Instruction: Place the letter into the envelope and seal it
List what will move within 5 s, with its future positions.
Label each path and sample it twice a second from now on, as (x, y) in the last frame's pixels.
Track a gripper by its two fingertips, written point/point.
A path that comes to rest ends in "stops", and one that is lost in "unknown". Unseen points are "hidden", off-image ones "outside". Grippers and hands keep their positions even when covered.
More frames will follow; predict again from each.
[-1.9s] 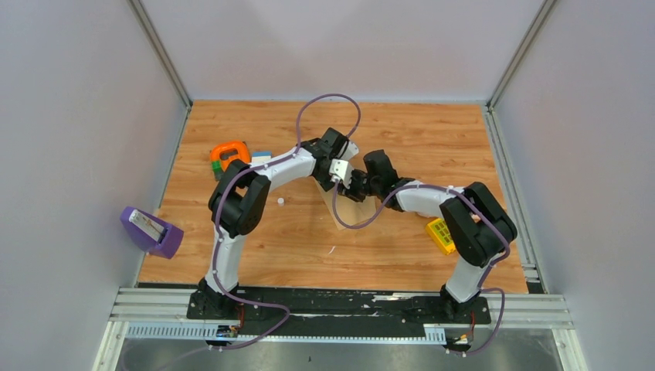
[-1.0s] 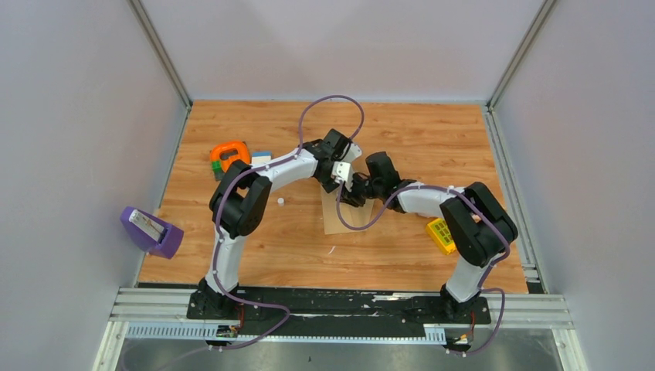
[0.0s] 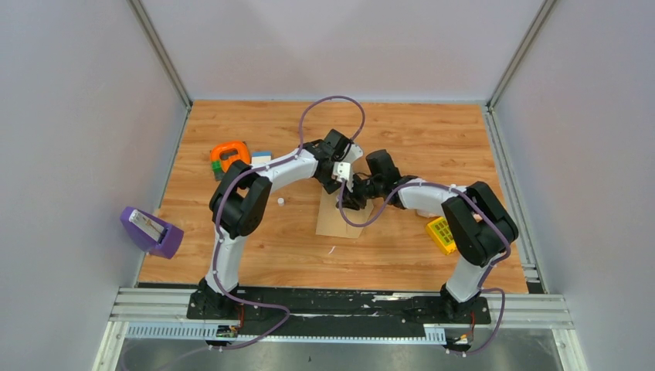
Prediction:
tan envelope: (344, 206) (345, 204) (347, 202) (349, 198) (352, 195) (359, 192) (358, 192) (358, 192) (360, 192) (359, 188) (358, 185)
robot's right gripper: (336, 205)/(336, 200) (334, 206)/(335, 201) (339, 193)/(340, 188) (343, 189)/(345, 184) (345, 184)/(348, 180) (359, 171)/(363, 169) (357, 173)/(360, 171) (354, 175)/(358, 174) stops

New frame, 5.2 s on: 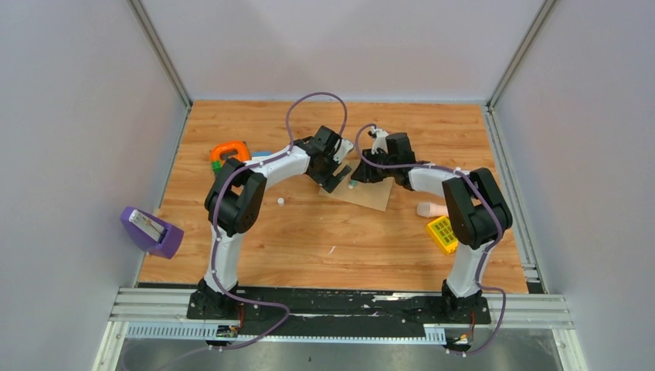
green and white glue stick: (354, 182) (357, 184) (351, 178) (359, 185) (386, 159) (385, 164) (390, 169) (395, 174) (403, 181) (415, 189) (406, 188)
robot's left gripper: (313, 173)/(331, 189) (313, 173)/(331, 189) (313, 173)/(331, 189) (313, 173)/(331, 189) (311, 173)/(329, 189) (316, 154)/(334, 173) (337, 173)/(347, 194) (335, 176)/(344, 196) (329, 173)/(341, 193) (310, 164)/(328, 183) (309, 162)/(327, 181)
robot's right gripper: (354, 177)/(357, 176) (356, 179)/(359, 178) (349, 174)/(353, 173) (358, 180)/(361, 179) (384, 153)/(388, 152) (385, 159)/(388, 157) (379, 168)/(380, 166) (383, 164)/(385, 164) (406, 175)/(409, 176) (412, 186)/(416, 186) (404, 184)/(407, 185)

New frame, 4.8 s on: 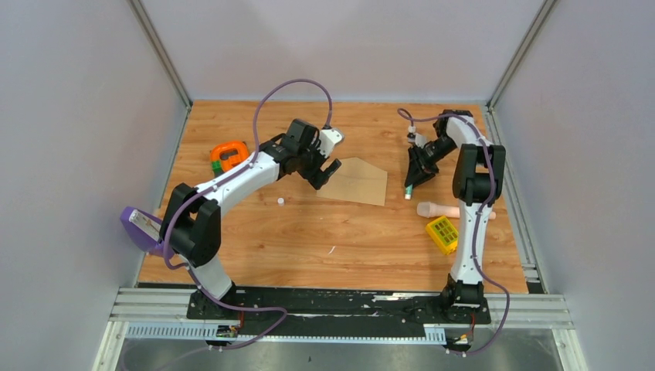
tan envelope: (353, 181) (353, 181) (353, 181) (353, 181) (353, 181) (352, 182) (350, 187) (350, 190) (350, 192) (353, 194) (352, 197)
green and white glue stick: (409, 190) (398, 186) (393, 185) stops
robot's left gripper: (309, 162)/(327, 181) (309, 162)/(327, 181) (309, 162)/(327, 181) (304, 169)/(322, 187) (301, 168)/(318, 188) (298, 160)/(314, 180) (298, 154)/(313, 174) (292, 163)/(309, 183) (302, 184)/(311, 209) (303, 166)/(312, 190) (303, 151)/(314, 173)
robot's right gripper: (407, 186)/(410, 187) (399, 181)/(407, 186) (398, 176)/(410, 179) (391, 142)/(401, 143) (368, 153)/(377, 154) (365, 157)/(372, 159) (360, 168)/(366, 170) (364, 167)/(370, 171) (365, 167)/(371, 171) (364, 166)/(370, 171) (364, 172)/(369, 178)

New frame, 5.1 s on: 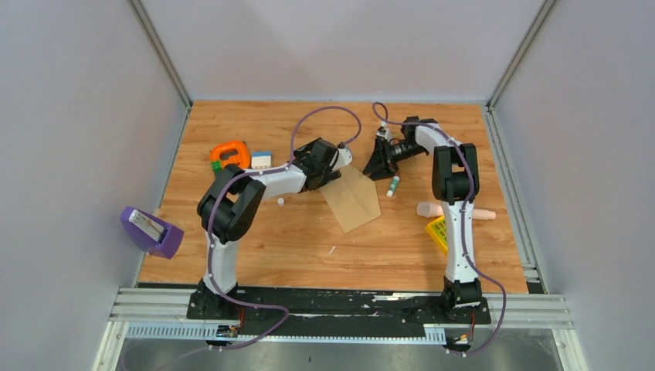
robot's left gripper: (301, 153)/(313, 174) (306, 163)/(322, 183) stops
robot's right gripper: (364, 173)/(369, 179) (364, 172)/(369, 178) (364, 172)/(368, 178) (365, 168)/(368, 174) (365, 171)/(370, 176) (376, 172)/(383, 175) (373, 177)/(379, 181) (367, 178)/(372, 181) (369, 177)/(376, 179) (368, 180)/(372, 183) (359, 182)/(362, 186)

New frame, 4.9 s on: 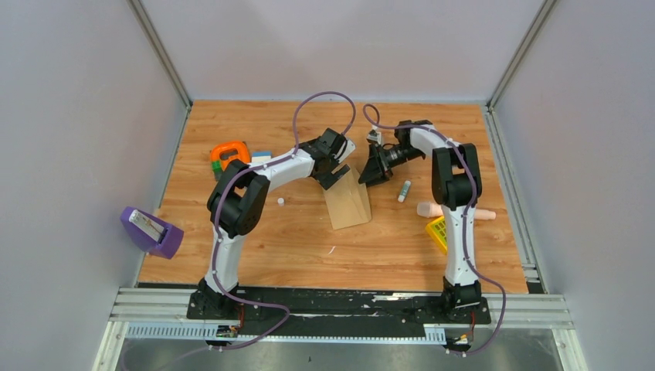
tan envelope: (347, 197) (343, 197) (339, 198) (333, 199) (333, 199) (328, 201) stops
robot's left gripper: (306, 163)/(324, 181) (306, 163)/(324, 181) (306, 163)/(324, 181) (306, 163)/(323, 180) (306, 163)/(323, 181) (305, 163)/(323, 180) (305, 163)/(323, 180) (296, 167)/(316, 181) (305, 158)/(323, 174) (318, 185)/(331, 208) (319, 181)/(331, 206)
robot's right gripper: (360, 182)/(363, 186) (354, 185)/(357, 189) (349, 187)/(351, 193) (342, 192)/(345, 197) (342, 198)/(343, 198) (336, 200)/(336, 200) (332, 203)/(333, 204) stops

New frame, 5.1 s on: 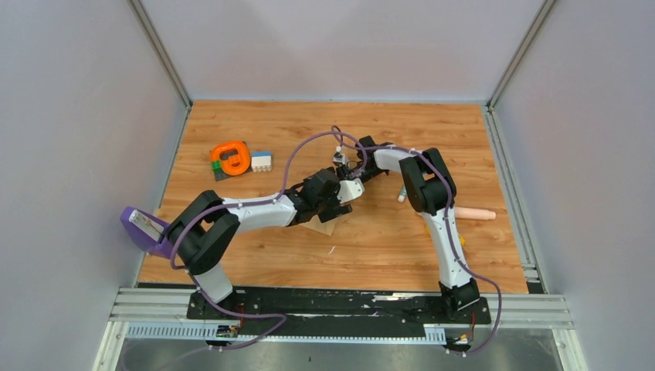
robot's right gripper: (331, 203)/(331, 204) (334, 200)/(335, 201) (338, 196)/(339, 196) (342, 193)/(342, 193) (349, 185)/(349, 186) (334, 199)/(335, 200) (334, 200)/(334, 201) (335, 199)/(335, 200) (332, 201)/(332, 202) (333, 199)/(334, 199) (347, 186)/(347, 187)

